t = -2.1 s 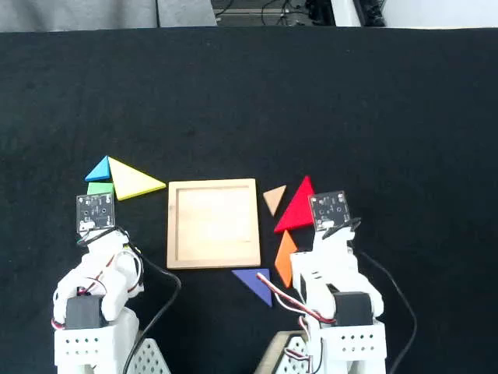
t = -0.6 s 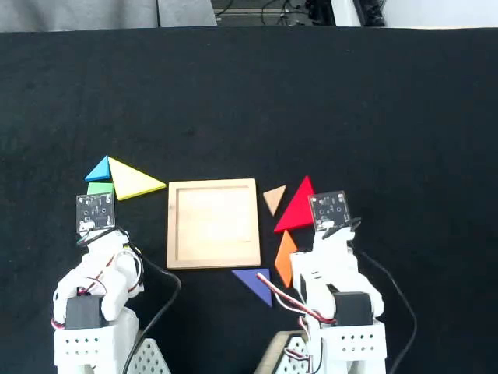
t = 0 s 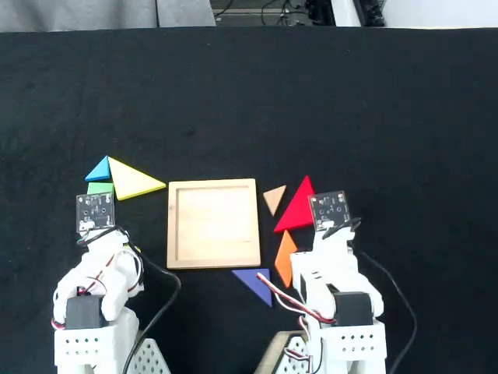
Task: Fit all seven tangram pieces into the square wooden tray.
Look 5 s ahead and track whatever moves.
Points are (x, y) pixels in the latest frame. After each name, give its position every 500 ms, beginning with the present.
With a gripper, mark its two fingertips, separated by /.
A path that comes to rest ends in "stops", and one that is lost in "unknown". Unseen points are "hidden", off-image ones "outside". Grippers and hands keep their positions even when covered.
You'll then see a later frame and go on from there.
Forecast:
left gripper: (104, 215)/(98, 215) (112, 181)/(105, 182) (102, 175)/(96, 176) (109, 171)/(100, 171) (117, 168)/(105, 165) (129, 150)/(111, 182) (142, 162)/(117, 210) (138, 164)/(113, 206) (137, 166)/(112, 204) (143, 168)/(117, 206) (136, 168)/(113, 206)
right gripper: (321, 218)/(328, 217) (305, 176)/(313, 176) (310, 157)/(324, 154) (310, 169)/(324, 166) (310, 180)/(324, 177) (310, 180)/(324, 177) (304, 183)/(319, 179) stops

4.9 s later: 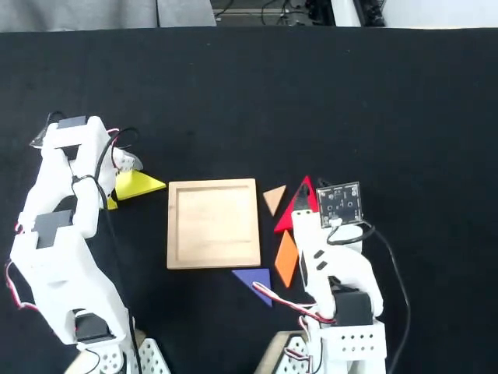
large yellow triangle: (131, 180) (129, 183) (128, 184) (143, 182) (177, 213) (212, 243) (215, 241) (212, 245) stops
left gripper: (137, 168)/(113, 206) (131, 172)/(113, 204) (128, 170)/(111, 203) (156, 168)/(124, 185) (184, 198)/(167, 222) (212, 229)/(209, 258) (216, 226)/(216, 254) (214, 230)/(212, 259) (215, 227)/(213, 249) (217, 223)/(213, 239) (215, 247)/(209, 255)
right gripper: (304, 183)/(319, 179) (304, 183)/(319, 179) (304, 183)/(319, 179) (304, 183)/(319, 179) (338, 179)/(354, 178) (371, 175)/(388, 178) stops

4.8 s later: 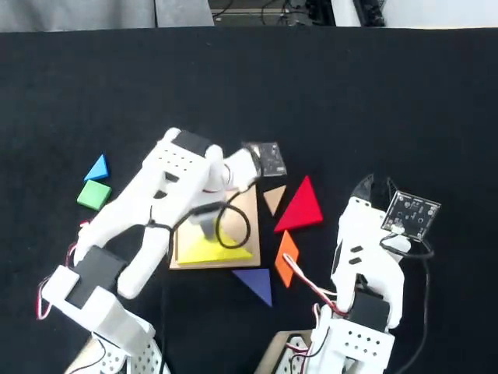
left gripper: (214, 228)/(209, 238) (216, 277)/(209, 280) (217, 261)/(210, 264) (213, 252)/(206, 254) (221, 209)/(213, 213) (214, 224)/(207, 228) (220, 192)/(213, 196) (164, 168)/(162, 178) (132, 213)/(131, 223) (117, 232)/(118, 243) (115, 233)/(117, 244)
right gripper: (371, 175)/(388, 178) (371, 175)/(388, 178) (371, 175)/(388, 178) (364, 173)/(381, 175) (364, 173)/(381, 175) (364, 173)/(381, 175) (364, 173)/(381, 175) (364, 173)/(381, 175) (305, 215)/(321, 210) (269, 251)/(282, 240) (258, 276)/(271, 262)

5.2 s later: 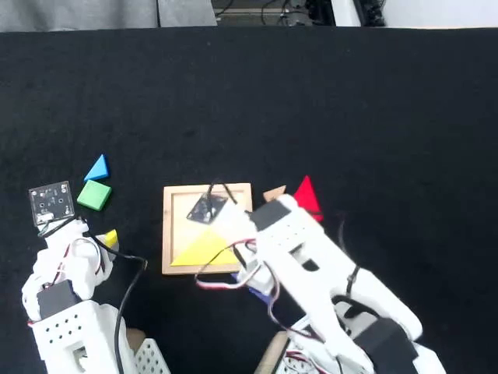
purple triangle: (257, 284) hidden hidden hidden hidden (259, 285) (250, 267) (244, 253) (239, 243) (236, 238) (235, 235)
right gripper: (256, 284)/(269, 270) (255, 288)/(269, 271) (255, 291)/(269, 273) (255, 292)/(268, 275) (256, 292)/(268, 276) (254, 289)/(266, 274) (245, 271)/(258, 257) (240, 259)/(253, 245) (238, 251)/(249, 238) (237, 246)/(248, 233) (237, 244)/(248, 230)

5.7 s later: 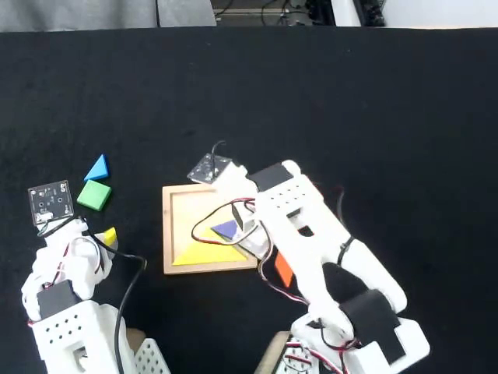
purple triangle: (234, 232) (227, 226) (222, 222) (226, 223) (225, 221) (220, 212) (217, 206) (214, 207) (221, 204) (231, 199) (231, 199)
right gripper: (238, 240)/(248, 226) (230, 234)/(240, 219) (223, 229)/(233, 214) (223, 229)/(234, 214) (220, 228)/(231, 213) (221, 215)/(232, 201) (222, 203)/(233, 190) (211, 208)/(223, 195) (218, 205)/(229, 192) (233, 194)/(244, 182) (251, 181)/(265, 173)

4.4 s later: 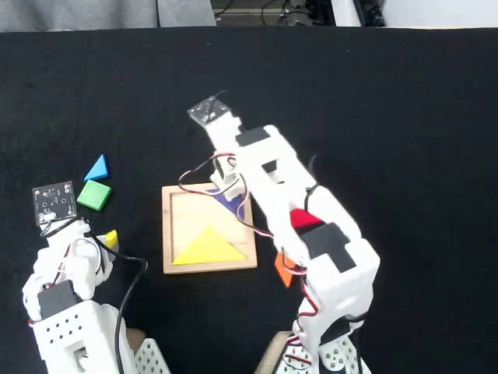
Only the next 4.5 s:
right gripper: (230, 198)/(241, 185) (242, 178)/(255, 169) (287, 192)/(303, 186) (292, 209)/(312, 204) (288, 196)/(317, 199) (284, 194)/(317, 199) (281, 197)/(316, 201) (280, 199)/(312, 203) (280, 201)/(308, 204) (279, 203)/(306, 204)

